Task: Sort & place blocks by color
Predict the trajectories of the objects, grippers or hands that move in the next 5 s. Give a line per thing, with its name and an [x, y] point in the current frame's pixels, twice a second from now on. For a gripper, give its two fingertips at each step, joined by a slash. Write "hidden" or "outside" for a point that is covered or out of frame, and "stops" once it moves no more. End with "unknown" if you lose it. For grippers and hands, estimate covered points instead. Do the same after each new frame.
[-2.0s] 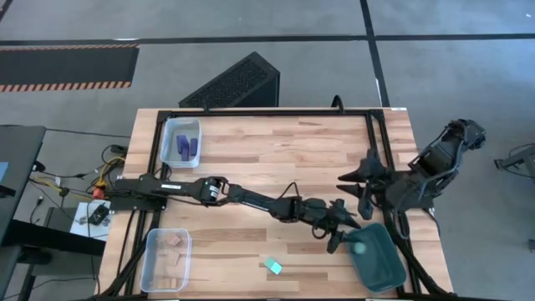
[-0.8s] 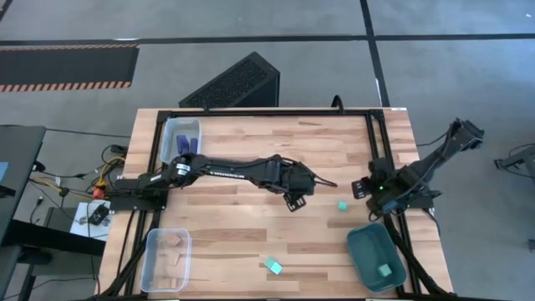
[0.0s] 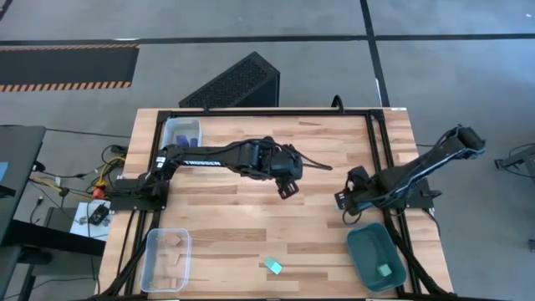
teal half-round block: [342, 206] hidden hidden hidden hidden hidden [295, 202] hidden hidden hidden [290, 183]
robot's left gripper: [283, 161]/[289, 172] [276, 171]/[281, 183] [270, 176]/[273, 188] [261, 178]/[264, 188] [261, 177]/[263, 188] [257, 179]/[259, 190] [276, 192]/[277, 198] [280, 198]/[280, 202] [280, 196]/[282, 197] [283, 193]/[283, 193] [290, 187]/[290, 188]
robot's right gripper: [345, 194]/[355, 190] [345, 202]/[357, 198] [345, 203]/[358, 201] [339, 201]/[352, 202] [334, 208]/[347, 209] [324, 202]/[330, 201] [289, 209]/[293, 202] [274, 210]/[277, 202] [276, 198]/[280, 190] [276, 197]/[280, 189] [294, 181]/[304, 170]

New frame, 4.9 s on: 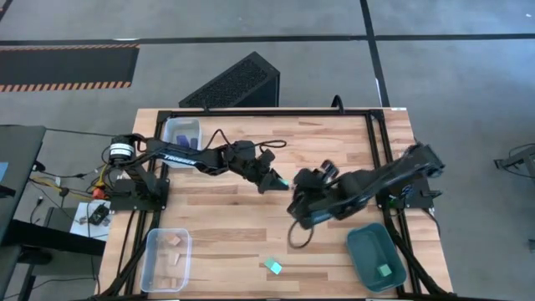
teal cube block: [385, 270] [385, 270] [385, 270] [385, 270] [385, 270] [385, 270] [384, 271] [368, 278] [338, 274] stops
teal half-round block: [283, 181] [316, 190] [338, 201] [345, 214] [352, 227] [355, 233] [353, 233] [352, 229] [353, 236] [352, 252] [350, 268]
dark teal plastic bin: [376, 258] [376, 258] [376, 258] [376, 258] [376, 258] [376, 258] [375, 258] [367, 261] [357, 263] stops
robot's left gripper: [287, 186]/[287, 187] [316, 186]/[315, 188] [348, 212]/[348, 214] [358, 232]/[357, 235] [361, 235]/[360, 239] [364, 235]/[363, 239] [359, 236]/[358, 240] [357, 227]/[356, 230] [357, 246]/[356, 249] [357, 256]/[353, 264] [335, 225]/[333, 234]
robot's right gripper: [290, 189]/[299, 177] [313, 149]/[323, 141] [331, 131]/[340, 125] [351, 123]/[360, 117] [352, 124]/[360, 118] [344, 128]/[352, 123] [339, 127]/[348, 122] [341, 128]/[350, 123] [341, 131]/[349, 125] [336, 129]/[344, 124] [329, 133]/[337, 128]

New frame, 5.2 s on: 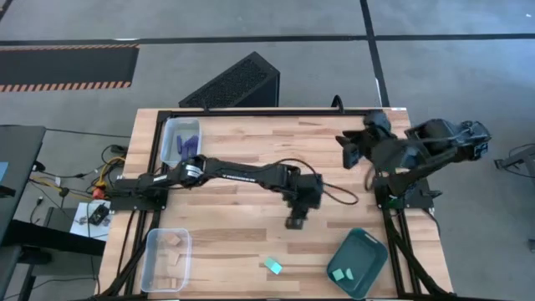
teal triangular block: [273, 265] [273, 265] [273, 265] [273, 265] hidden hidden hidden hidden [298, 224] hidden hidden
robot's left gripper: [311, 214]/[310, 221] [273, 206]/[272, 212] [252, 192]/[251, 200] [252, 198]/[248, 214] [252, 208]/[248, 223] [253, 208]/[253, 221] [267, 220]/[267, 228] [289, 223]/[289, 227] [293, 219]/[294, 225] [297, 213]/[298, 220] [298, 209]/[299, 211]
robot's right gripper: [333, 135]/[341, 131] [331, 166]/[339, 161] [280, 223]/[285, 213] [268, 271]/[272, 256] [269, 279]/[275, 264] [274, 271]/[276, 265] [287, 246]/[289, 239] [293, 231]/[296, 223] [303, 230]/[306, 221] [298, 224]/[301, 215] [293, 213]/[295, 205]

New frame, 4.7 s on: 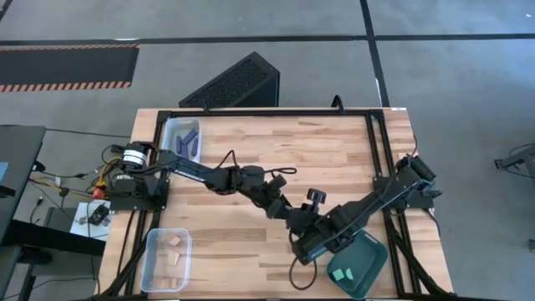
teal half-round block: [349, 274] [349, 274] [349, 274] [349, 274] [349, 274] [349, 274] [349, 281] stops
teal triangular block: hidden hidden hidden [329, 226] [347, 250] [350, 257] [357, 259] stops
robot's left gripper: [297, 213]/[298, 219] [299, 207]/[300, 209] [301, 198]/[302, 201] [333, 224]/[331, 229] [352, 253]/[349, 258] [358, 257]/[355, 265] [358, 256]/[355, 265] [361, 247]/[358, 260] [357, 222]/[357, 223] [341, 210]/[341, 210] [287, 191]/[287, 191]
robot's right gripper: [294, 218]/[297, 210] [293, 213]/[296, 204] [301, 202]/[308, 187] [321, 162]/[332, 148] [330, 157]/[340, 142] [329, 154]/[339, 138] [329, 151]/[339, 135] [328, 155]/[338, 140] [331, 156]/[341, 140] [363, 161]/[368, 148] [358, 173]/[358, 171]

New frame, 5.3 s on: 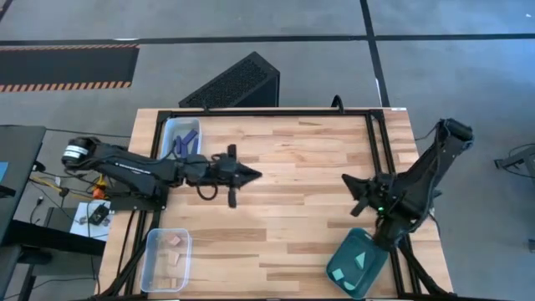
robot's left gripper: [265, 177]/[265, 177] [257, 157]/[257, 157] [238, 150]/[238, 150] [233, 153]/[233, 153] [224, 164]/[224, 164] [214, 160]/[214, 160] [213, 160]/[213, 160] [209, 167]/[209, 167] stops
robot's right gripper: [344, 175]/[344, 174] [304, 179]/[304, 179] [273, 167]/[273, 167] [304, 162]/[304, 162] [329, 168]/[329, 167] [347, 165]/[347, 165] [338, 173]/[337, 172] [335, 178]/[335, 178] [334, 171]/[334, 171] stops

